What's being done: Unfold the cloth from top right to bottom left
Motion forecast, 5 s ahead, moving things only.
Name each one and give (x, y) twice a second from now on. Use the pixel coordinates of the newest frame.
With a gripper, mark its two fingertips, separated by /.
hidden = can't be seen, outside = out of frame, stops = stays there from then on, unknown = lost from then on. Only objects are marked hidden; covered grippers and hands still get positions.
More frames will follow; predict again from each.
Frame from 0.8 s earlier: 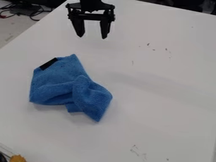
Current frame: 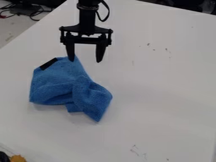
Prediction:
blue cloth: (70, 88) (70, 88) (70, 88) (70, 88) (70, 88) (69, 89) (68, 97) (69, 103) stops
black robot gripper: (72, 62)/(98, 62) (71, 74)/(96, 72) (71, 84)/(94, 79) (72, 90)/(90, 84) (77, 92)/(84, 89) (71, 100)/(78, 95) (73, 126)/(79, 121) (79, 143)/(84, 136) (73, 148)/(85, 130) (65, 152)/(85, 124) (67, 139)/(92, 115)

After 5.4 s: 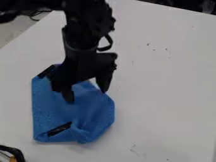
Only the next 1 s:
black robot gripper: (71, 103)/(104, 93) (68, 66)/(99, 59) (57, 51)/(86, 45)

